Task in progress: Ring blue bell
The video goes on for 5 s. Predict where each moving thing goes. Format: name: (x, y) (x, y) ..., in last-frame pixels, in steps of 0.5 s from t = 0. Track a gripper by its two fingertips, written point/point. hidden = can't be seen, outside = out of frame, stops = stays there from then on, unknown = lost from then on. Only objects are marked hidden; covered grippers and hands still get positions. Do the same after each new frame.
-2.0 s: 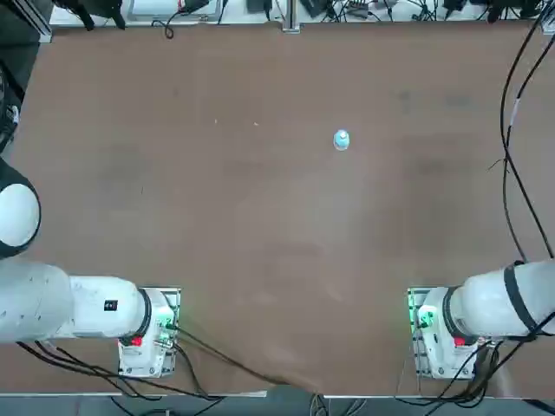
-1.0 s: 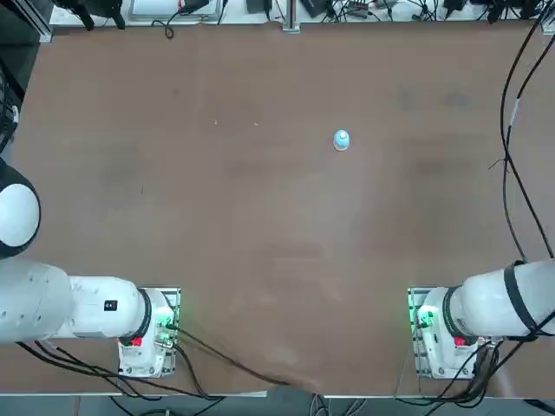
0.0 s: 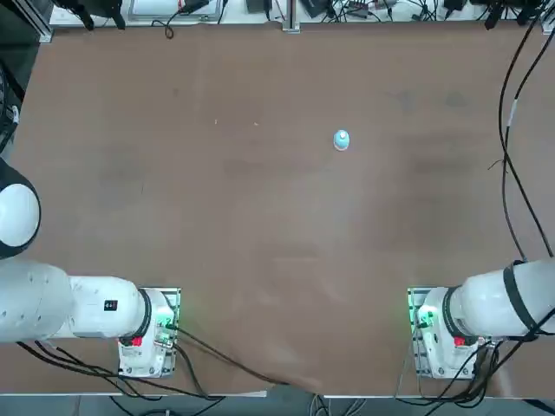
right gripper: (488, 29)/(521, 25) (492, 35)/(507, 33) (494, 36)/(505, 35) (491, 39)/(499, 40) (457, 50)/(464, 51) (412, 67)/(418, 68) (373, 88)/(379, 88) (354, 103)/(360, 104) (346, 119)/(352, 120) (343, 128)/(349, 129) (341, 134)/(346, 135)

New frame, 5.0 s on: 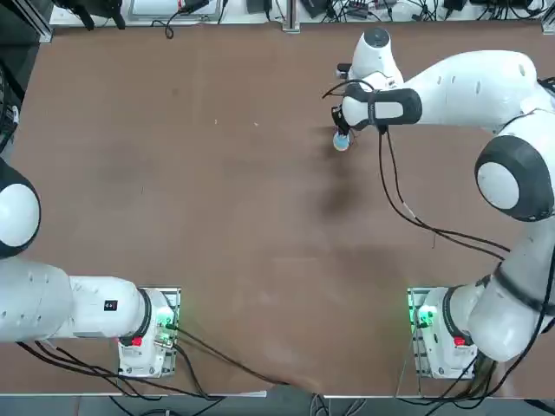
right gripper: (341, 134)/(346, 135) (341, 134)/(346, 135) (341, 134)/(346, 135) (340, 136)/(346, 137) (340, 136)/(345, 137) (340, 136)/(345, 137) (341, 131)/(346, 132) (353, 114)/(359, 114) (382, 77)/(392, 79) (419, 41)/(440, 46) (460, 28)/(490, 32)

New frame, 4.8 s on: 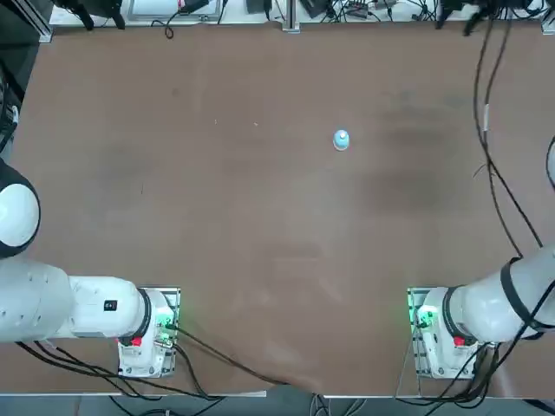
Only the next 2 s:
right gripper: (438, 29)/(467, 36) (482, 28)/(512, 29) (481, 23)/(514, 17) (481, 39)/(514, 33) (477, 36)/(509, 31)

